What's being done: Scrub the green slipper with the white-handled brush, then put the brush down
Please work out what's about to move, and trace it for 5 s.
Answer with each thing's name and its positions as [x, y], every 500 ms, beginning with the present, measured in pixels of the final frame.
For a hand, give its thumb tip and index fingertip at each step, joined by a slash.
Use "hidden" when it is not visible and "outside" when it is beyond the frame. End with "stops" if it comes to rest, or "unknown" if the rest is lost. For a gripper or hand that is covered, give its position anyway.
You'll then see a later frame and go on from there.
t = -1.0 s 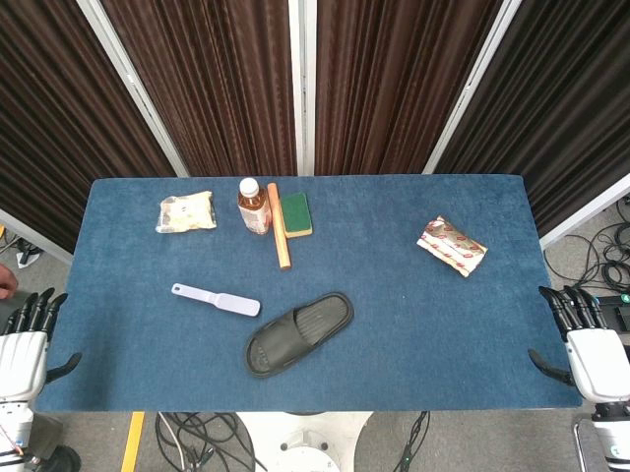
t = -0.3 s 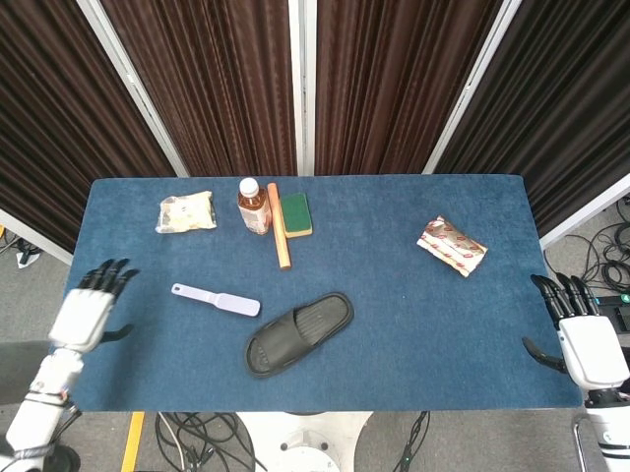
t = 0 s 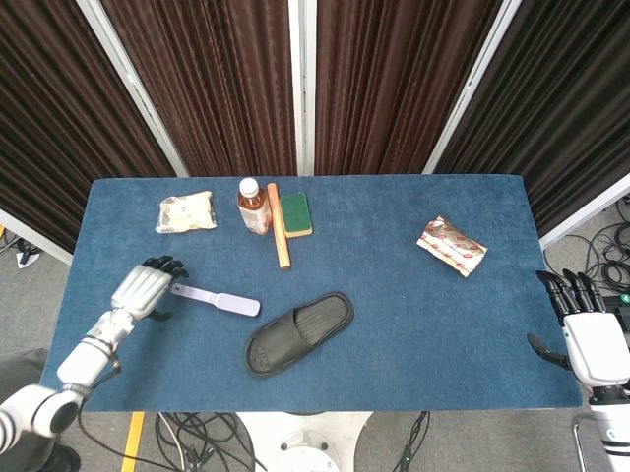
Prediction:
white-handled brush: [218, 300] [218, 300] [218, 300] [218, 301] [219, 301] [227, 296] [235, 290] [238, 327] [246, 336] [249, 342] [244, 327]
left robot hand: [170, 315]/[187, 274] [185, 309]/[199, 281] [191, 309]/[202, 287] [196, 309]/[204, 290] [200, 306]/[207, 288] [210, 302]/[215, 285] [219, 300]/[223, 282] [218, 330]/[226, 315] [224, 339]/[234, 323] [227, 336]/[240, 321] [220, 319]/[233, 303]
right robot hand: [528, 334]/[537, 271] [533, 338]/[544, 275] [538, 341]/[550, 279] [541, 342]/[554, 280] [539, 342]/[552, 280] [527, 345]/[534, 283] [469, 337]/[452, 278] [380, 341]/[340, 293] [350, 329]/[315, 294] [342, 326]/[310, 294] [344, 327]/[312, 295]

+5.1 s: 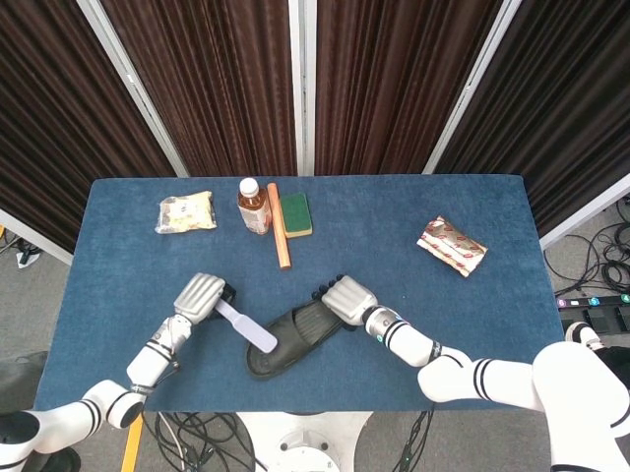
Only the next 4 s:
white-handled brush: [242, 323] [242, 333] [246, 320] [245, 310] [248, 318] [229, 299] [221, 291] [230, 281] [229, 275]
left robot hand: [219, 315]/[231, 299] [219, 323]/[232, 307] [224, 313]/[233, 296] [220, 306]/[229, 290] [223, 310]/[234, 294] [204, 296]/[213, 278] [198, 292]/[202, 270] [206, 294]/[200, 246] [152, 296]/[152, 241]
right robot hand: [345, 327]/[313, 295] [341, 326]/[309, 294] [340, 327]/[310, 295] [340, 327]/[309, 295] [342, 328]/[310, 296] [344, 328]/[312, 295] [367, 317]/[327, 268] [416, 304]/[388, 245] [471, 303]/[462, 242]

